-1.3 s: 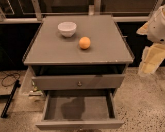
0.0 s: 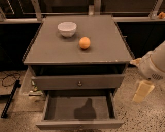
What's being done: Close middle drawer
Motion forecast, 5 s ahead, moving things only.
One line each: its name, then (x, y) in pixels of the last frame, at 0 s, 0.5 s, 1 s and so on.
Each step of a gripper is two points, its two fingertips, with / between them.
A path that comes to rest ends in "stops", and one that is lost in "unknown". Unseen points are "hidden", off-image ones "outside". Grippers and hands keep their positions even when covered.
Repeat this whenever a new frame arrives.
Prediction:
robot gripper: (130, 63)/(135, 102) (126, 84)/(128, 108) (123, 96)/(123, 108) (121, 101)/(121, 106) (115, 107)/(115, 112) (111, 113)/(111, 116) (109, 116)/(109, 118) (111, 115)/(111, 118) (110, 119)/(110, 122) (108, 125)/(108, 127) (104, 128)/(104, 131)

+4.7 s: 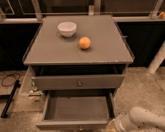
grey middle drawer: (80, 111) (80, 111) (80, 111) (80, 111) (80, 111) (80, 109) (80, 105) (79, 100) (79, 99) (80, 97) (80, 97)
robot gripper: (107, 127)/(107, 129) (103, 128)/(103, 131) (98, 128)/(98, 131) (97, 128)/(98, 131) (97, 128)/(97, 131) (98, 123)/(97, 131) (97, 114)/(95, 130) (96, 105)/(94, 123) (96, 101)/(95, 110) (98, 97)/(97, 112) (98, 97)/(97, 113)

